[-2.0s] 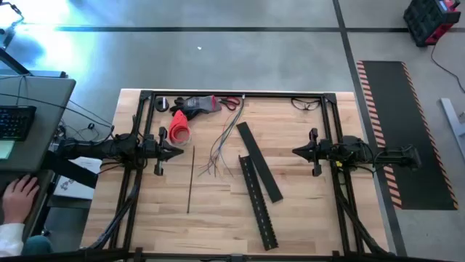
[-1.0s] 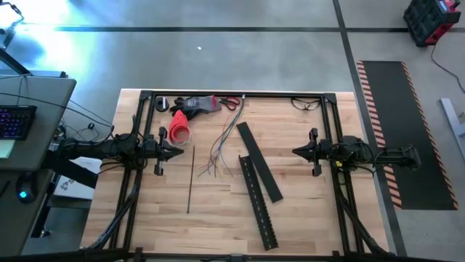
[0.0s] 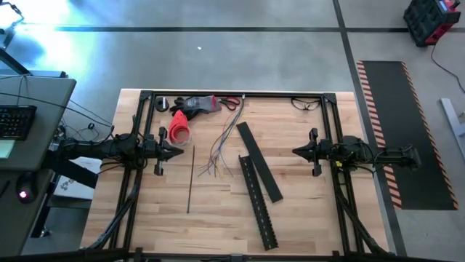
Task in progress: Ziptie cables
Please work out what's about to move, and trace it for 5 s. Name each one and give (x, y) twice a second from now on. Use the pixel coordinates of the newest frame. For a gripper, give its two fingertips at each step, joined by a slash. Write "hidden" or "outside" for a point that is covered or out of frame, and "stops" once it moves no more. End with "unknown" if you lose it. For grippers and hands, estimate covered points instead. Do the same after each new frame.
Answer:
black slotted cable duct: (259, 202) (259, 202) (259, 202) (259, 202) (259, 202) (259, 202) (264, 190) (274, 169) (284, 140) (287, 154) (287, 150)
flat black duct cover: (259, 162) (259, 162) (259, 162) (259, 162) (259, 162) (259, 162) (262, 160) (267, 158) stops
robot's left gripper: (183, 152)/(183, 152) (183, 152)/(183, 152) (180, 144)/(180, 144) (174, 136)/(174, 136) (183, 134)/(183, 134) (187, 136)/(187, 136) stops
robot's right gripper: (292, 151)/(292, 151) (292, 149)/(292, 149) (310, 128)/(310, 128) (288, 145)/(288, 145) (262, 155)/(263, 152) (248, 160)/(254, 153) (252, 162)/(256, 158) (244, 160)/(244, 160) (247, 124)/(247, 124) (251, 130)/(251, 130) (246, 125)/(249, 120)

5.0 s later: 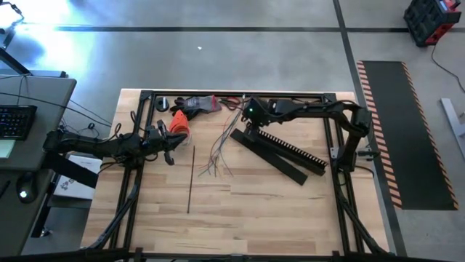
bundle of coloured wires: (222, 141) (222, 141) (222, 141) (222, 141) (223, 140) (222, 139) (218, 142) (221, 153) (224, 159) (230, 161) (233, 162)
robot's left gripper: (187, 135)/(187, 135) (187, 134)/(187, 134) (186, 133)/(186, 133) (186, 133)/(186, 133) (186, 132)/(186, 132) (186, 132)/(186, 132) (187, 133)/(187, 133) (186, 136)/(186, 136) (192, 136)/(193, 139) (218, 143)/(219, 150) (228, 144)/(228, 151)
robot's right gripper: (246, 125)/(249, 120) (239, 97)/(246, 94) (237, 100)/(243, 97) (243, 99)/(247, 97) (241, 101)/(246, 99) (236, 92)/(236, 92) (217, 102)/(217, 102) (235, 133)/(235, 133) (235, 151)/(235, 151) (254, 153)/(254, 153) (260, 154)/(260, 154)

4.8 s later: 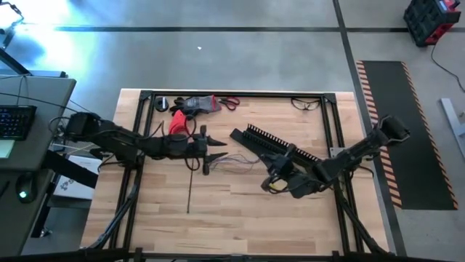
bundle of coloured wires: (234, 162) (232, 162) (232, 162) (231, 162) (233, 161) (238, 158) (247, 153) (223, 157) (202, 164) (195, 176) (197, 177)
robot's left gripper: (228, 145)/(228, 152) (227, 142)/(227, 149) (234, 143)/(234, 157) (252, 150)/(250, 165) (262, 148)/(262, 163) (260, 143)/(263, 152) (250, 145)/(250, 145) (215, 148)/(215, 148) (182, 161)/(182, 161) (173, 177)/(173, 177) (162, 172)/(162, 175)
robot's right gripper: (259, 154)/(259, 154) (259, 152)/(259, 152) (253, 152)/(253, 152) (253, 150)/(253, 150) (253, 149)/(253, 149) (262, 150)/(262, 150) (275, 154)/(275, 154) (262, 156)/(262, 156) (228, 157)/(228, 157) (228, 172)/(228, 172) (233, 175)/(235, 172)

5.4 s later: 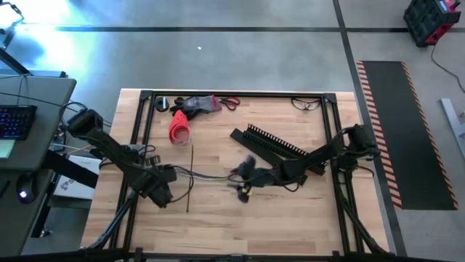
robot's left gripper: (165, 174)/(166, 181) (176, 174)/(179, 179) (180, 173)/(183, 177) (186, 175)/(190, 179) (181, 160)/(182, 161) (178, 157)/(178, 157) (183, 154)/(183, 154) (179, 157)/(179, 157) (181, 152)/(181, 152) (178, 160)/(178, 160) (171, 155)/(171, 155)
robot's right gripper: (226, 184)/(229, 172) (189, 198)/(188, 193) (190, 195)/(190, 195) (205, 207)/(205, 207) (201, 195)/(201, 195) (212, 201)/(212, 201) (215, 197)/(215, 197) (212, 193)/(212, 193) (215, 197)/(215, 197) stops

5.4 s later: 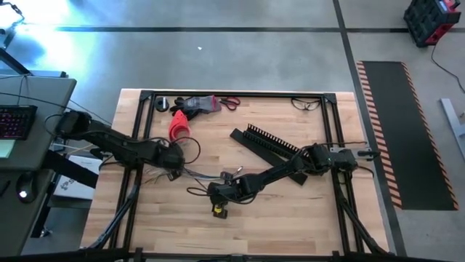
bundle of coloured wires: (193, 174) (193, 174) (193, 174) (194, 174) (195, 174) (196, 173) (210, 181) (221, 187) (230, 192) stops
black zip tie: (195, 179) (203, 179) (210, 178) (211, 178) (213, 178) (215, 176) (230, 191) (239, 198) (246, 202) stops
robot's left gripper: (174, 160)/(174, 160) (196, 158)/(196, 158) (204, 158)/(204, 158) (200, 165)/(200, 165) (189, 168)/(190, 170) (193, 172)/(194, 176) (201, 174)/(202, 179) (216, 182)/(216, 188) (228, 183)/(228, 188) (231, 183)/(232, 188) (232, 182)/(233, 187)
robot's right gripper: (215, 198)/(215, 198) (220, 199)/(220, 199) (218, 203)/(218, 203) (226, 185)/(226, 181) (225, 179)/(224, 171) (234, 180)/(234, 179) (248, 199)/(248, 199) (261, 207)/(261, 206) (262, 215)/(259, 207) (253, 221)/(247, 216) (249, 225)/(243, 222)

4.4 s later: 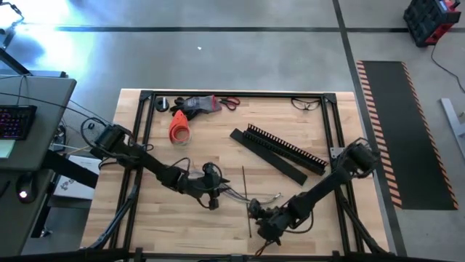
black zip tie: (246, 202) (246, 202) (248, 200) (251, 195) (253, 191) (255, 187) (255, 185) (256, 185) (254, 187) (256, 184) (257, 183)
robot's left gripper: (230, 183)/(231, 188) (232, 182)/(233, 187) (235, 185)/(235, 190) (237, 186)/(237, 192) (256, 195)/(255, 202) (259, 198)/(258, 204) (258, 201)/(258, 201) (258, 201)/(258, 201) (259, 195)/(258, 201) (256, 195)/(256, 200) (261, 194)/(260, 202)
robot's right gripper: (255, 222)/(249, 217) (249, 225)/(242, 221) (239, 220)/(238, 220) (245, 202)/(245, 202) (251, 197)/(251, 197) (256, 201)/(256, 201) (256, 202)/(256, 202) (256, 206)/(256, 202) (252, 199)/(252, 199) stops

